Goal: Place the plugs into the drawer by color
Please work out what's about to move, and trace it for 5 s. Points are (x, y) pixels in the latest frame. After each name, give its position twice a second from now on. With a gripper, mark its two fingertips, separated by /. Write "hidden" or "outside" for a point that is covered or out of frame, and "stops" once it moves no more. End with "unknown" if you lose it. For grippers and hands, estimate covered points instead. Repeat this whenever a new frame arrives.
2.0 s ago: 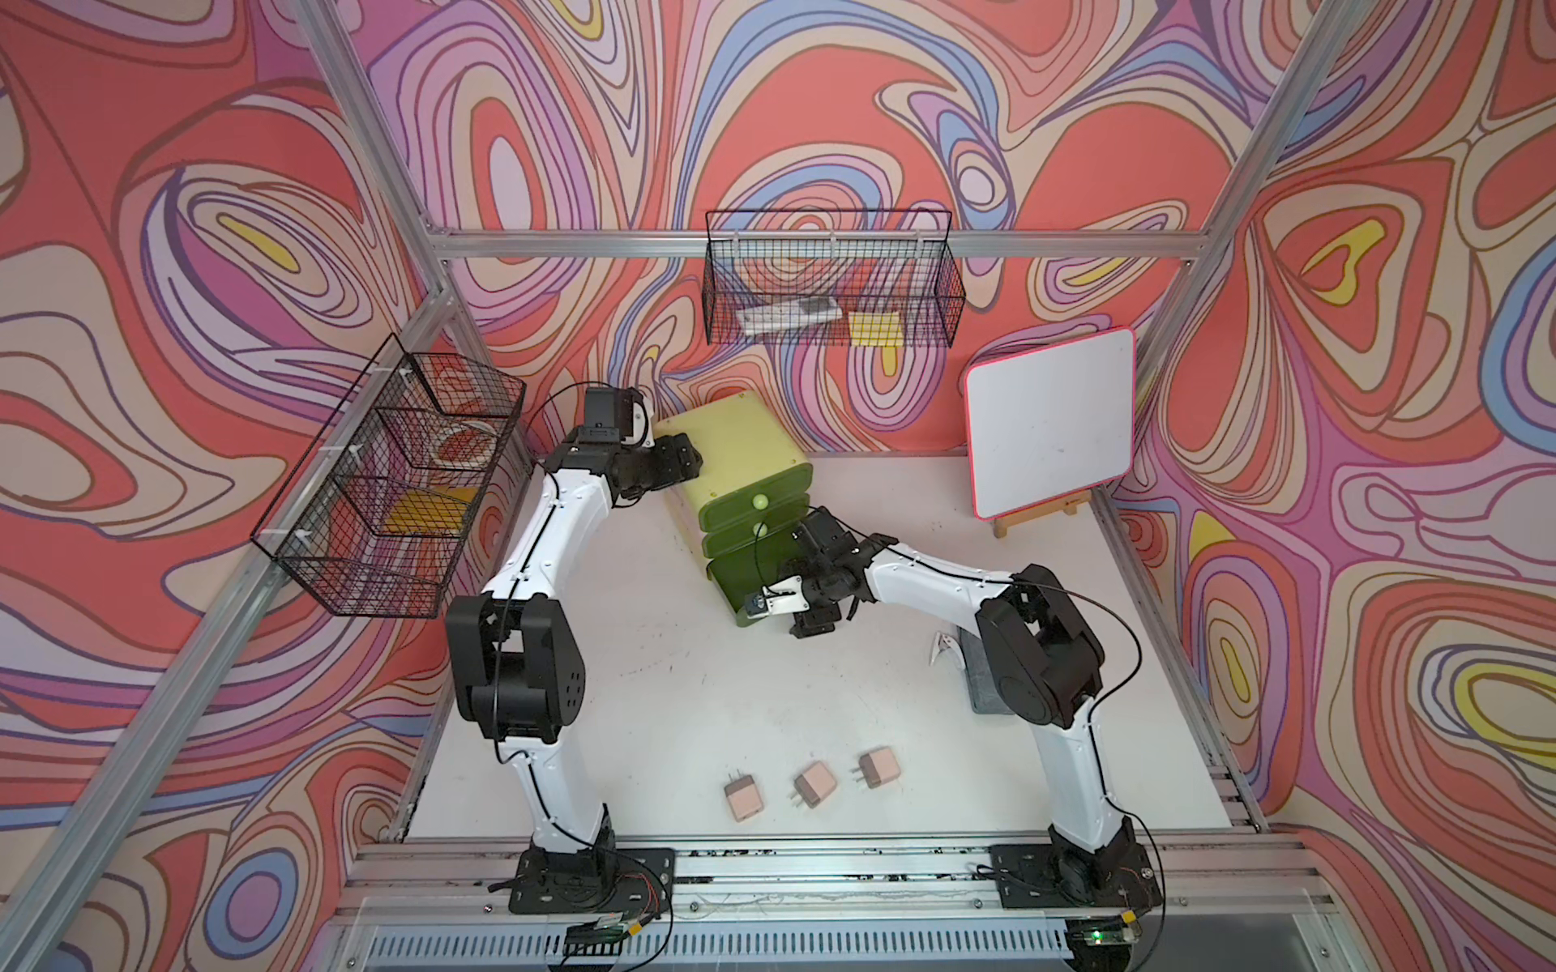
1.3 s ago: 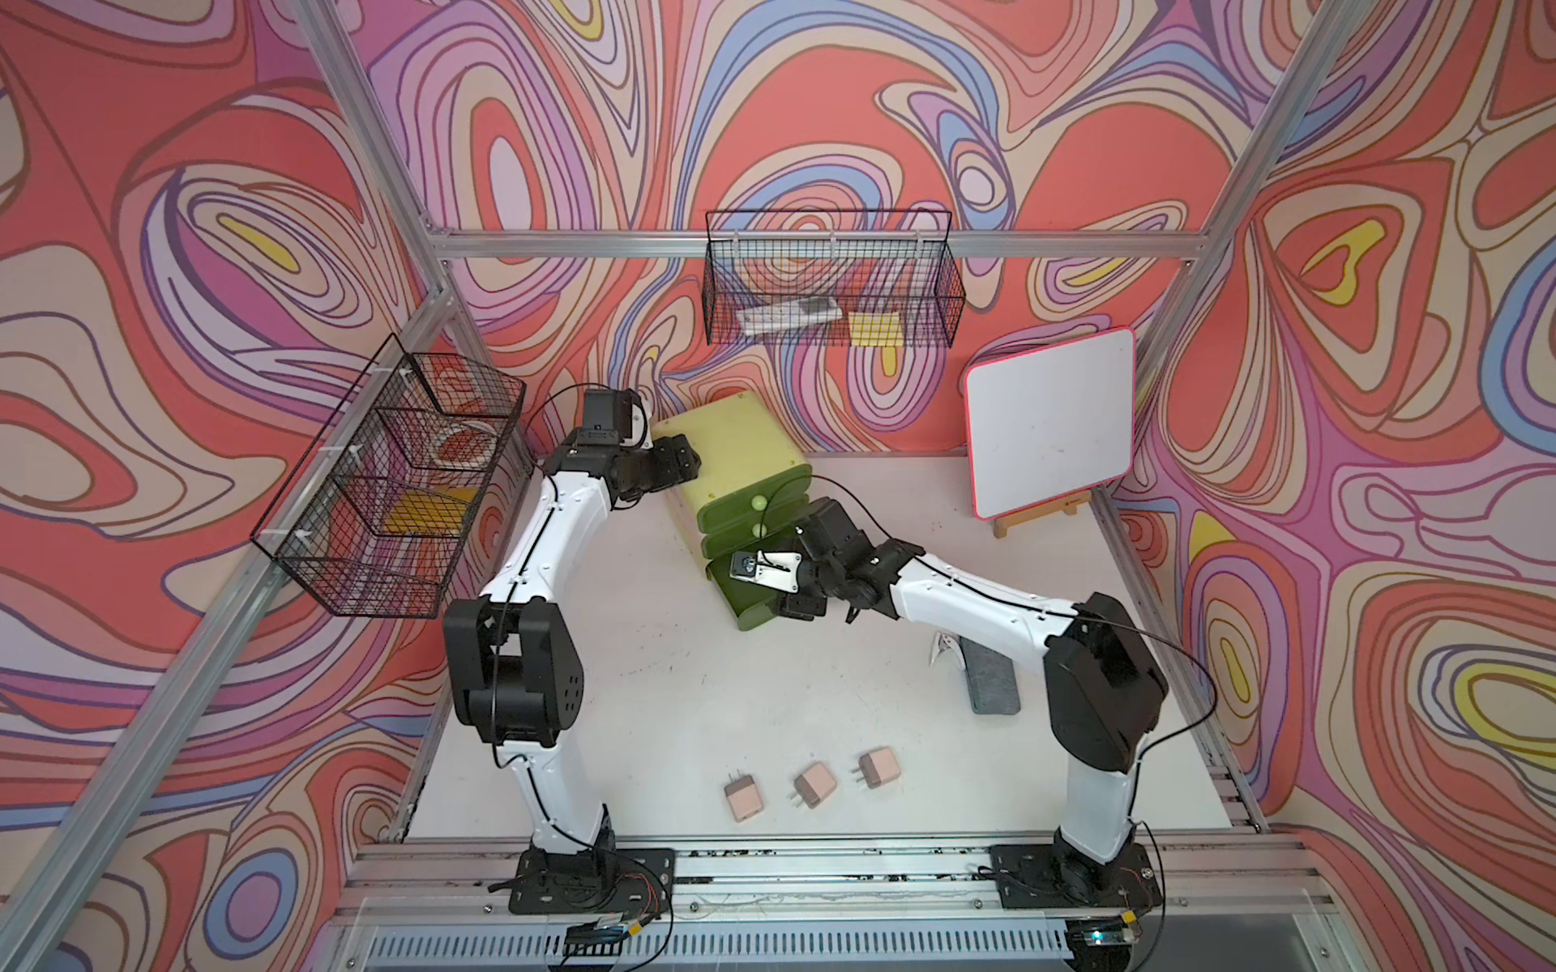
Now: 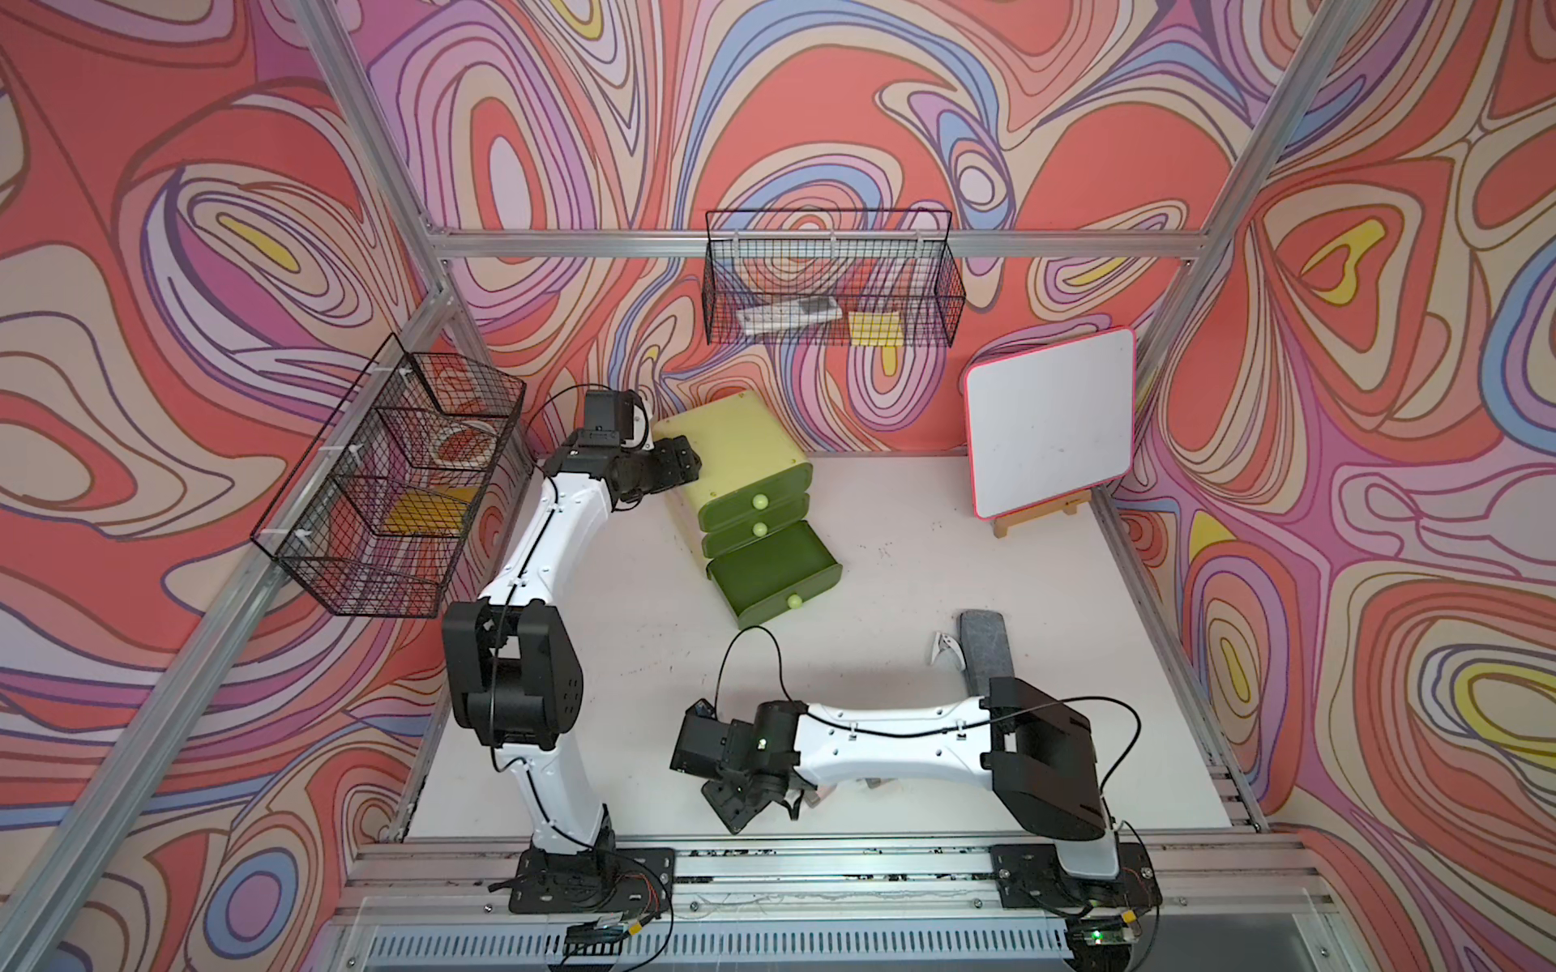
robot's right gripper: (725, 808)/(758, 778) (736, 806)/(760, 784) (733, 702)/(757, 686) (734, 567)/(756, 553) (734, 590)/(754, 575) (734, 601)/(757, 586) (740, 588)/(767, 571) (795, 741)/(818, 710) (817, 809)/(839, 771) (801, 783)/(821, 747) (772, 735)/(801, 702)

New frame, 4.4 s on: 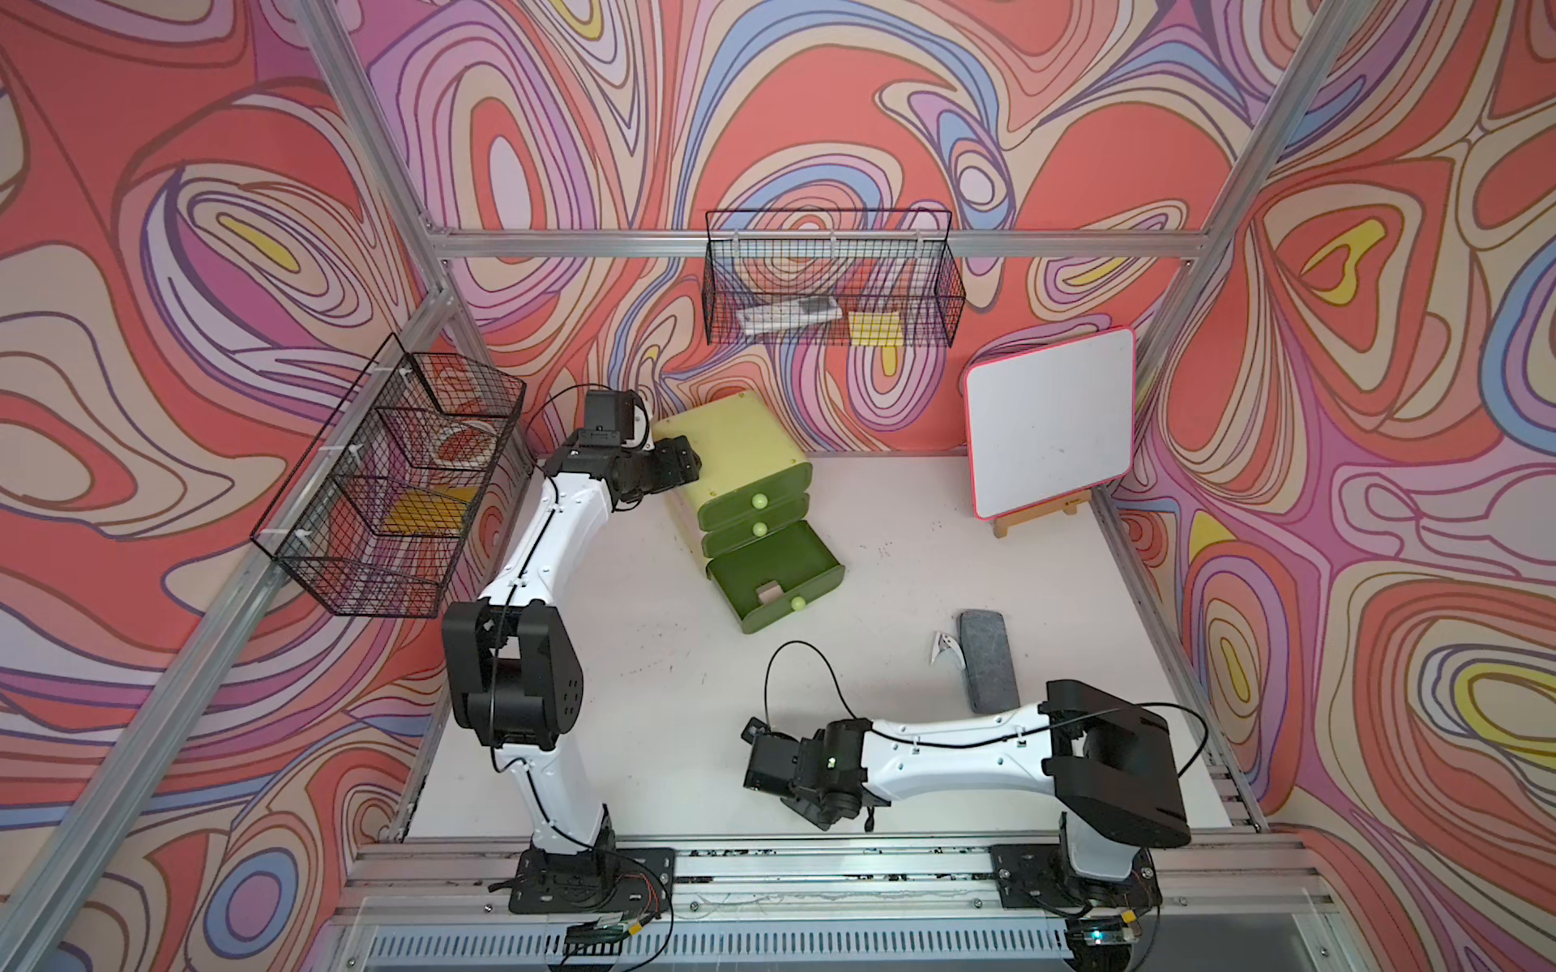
robot's right gripper: (806, 793)/(826, 756) (776, 736)/(803, 702) (770, 750)/(803, 721) (757, 774)/(784, 736) (778, 758)/(788, 715) (771, 753)/(777, 726) (781, 624)/(798, 606) (771, 584)/(790, 571) (774, 584)/(794, 572) (773, 588)/(796, 574) (790, 582)/(821, 564)

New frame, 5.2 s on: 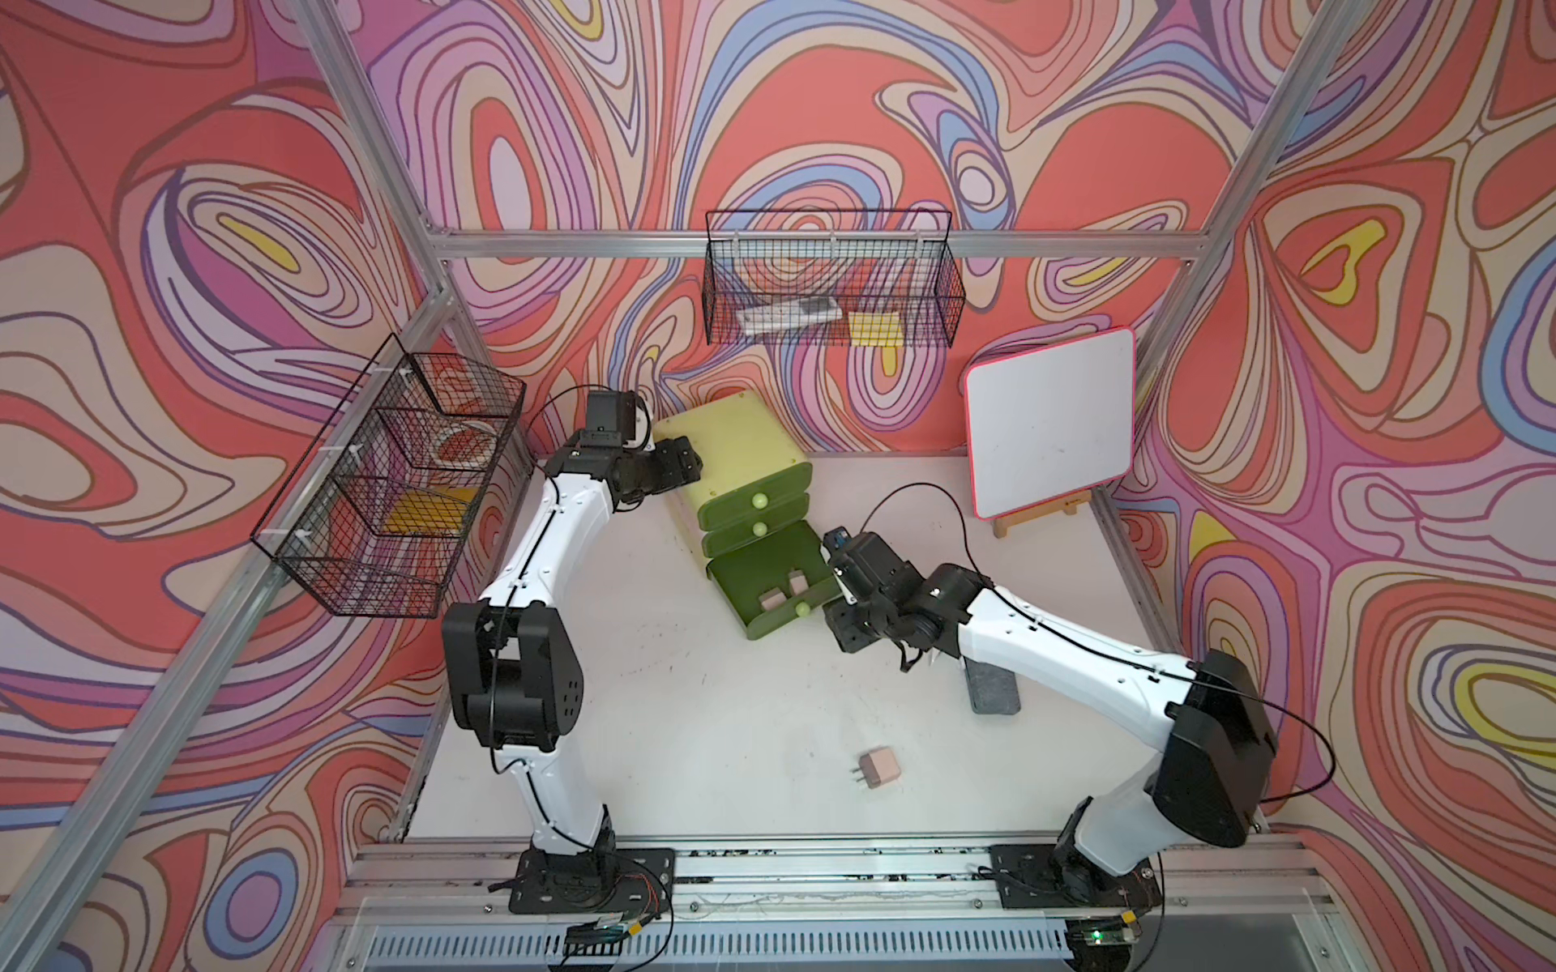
pink plug: (878, 765) (878, 765) hidden hidden (883, 761) hidden hidden hidden hidden hidden (810, 578)
robot's left gripper: (659, 479)/(700, 463) (660, 480)/(702, 464) (661, 481)/(703, 465) (665, 482)/(706, 466) (667, 482)/(709, 466) (669, 482)/(711, 467) (668, 482)/(710, 467) (665, 481)/(708, 467) (661, 482)/(706, 467) (645, 468)/(692, 454) (648, 448)/(691, 435)
robot's right gripper: (830, 621)/(862, 605) (879, 768)/(909, 751) (868, 783)/(901, 761) (849, 752)/(885, 728) (856, 744)/(881, 730) (863, 763)/(896, 745) (848, 704)/(871, 692) (795, 557)/(816, 545) (801, 567)/(821, 554) (801, 571)/(827, 554) (824, 591)/(836, 586)

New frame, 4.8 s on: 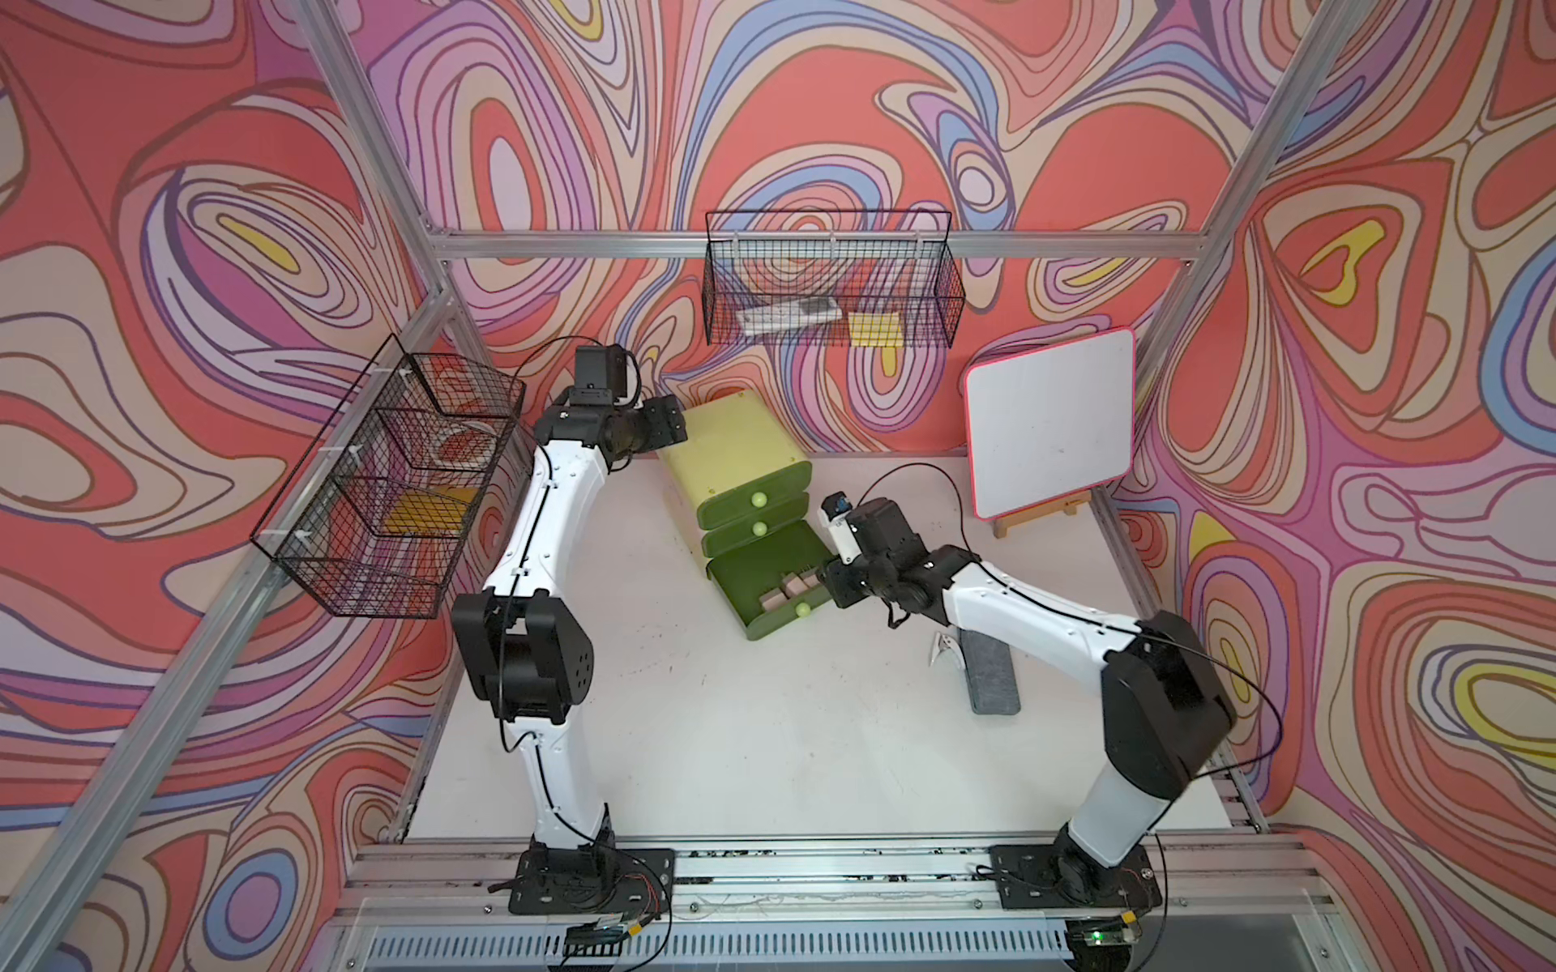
green drawer: (778, 581) (778, 581) (775, 576) (763, 560) (752, 545) stops
robot's left gripper: (638, 434)/(684, 420) (652, 450)/(693, 436) (652, 451)/(693, 438) (654, 456)/(694, 443) (655, 459)/(694, 445) (656, 462)/(695, 447) (656, 466)/(696, 451) (635, 450)/(682, 431) (653, 470)/(695, 450) (676, 475)/(711, 458) (684, 476)/(719, 461)
robot's right gripper: (820, 575)/(840, 565) (821, 618)/(828, 615) (805, 616)/(811, 615) (786, 599)/(791, 598) (756, 574)/(761, 573) (745, 571)/(749, 570) (734, 564)/(738, 563) (785, 469)/(804, 467) (783, 438)/(805, 438) (783, 452)/(796, 454) (789, 470)/(803, 473)

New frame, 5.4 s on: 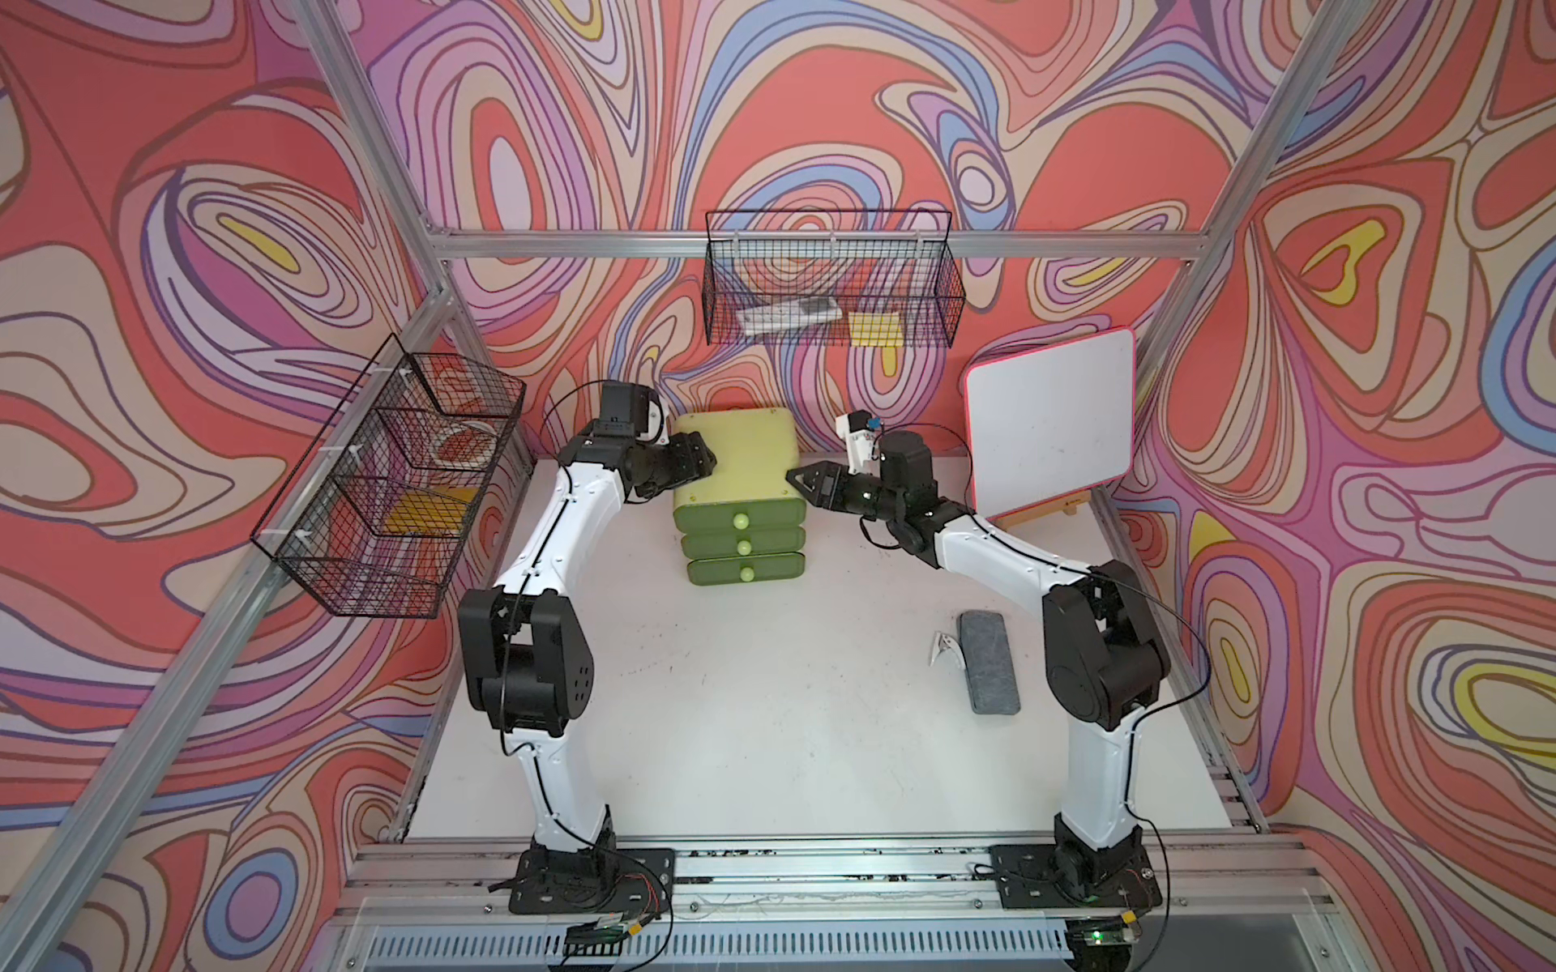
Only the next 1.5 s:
robot's left gripper: (682, 475)/(718, 460) (632, 508)/(694, 506) (620, 600)/(677, 609) (589, 590)/(648, 585)
robot's right gripper: (786, 477)/(801, 480) (844, 508)/(897, 497) (956, 567)/(1019, 565) (991, 575)/(1051, 581)

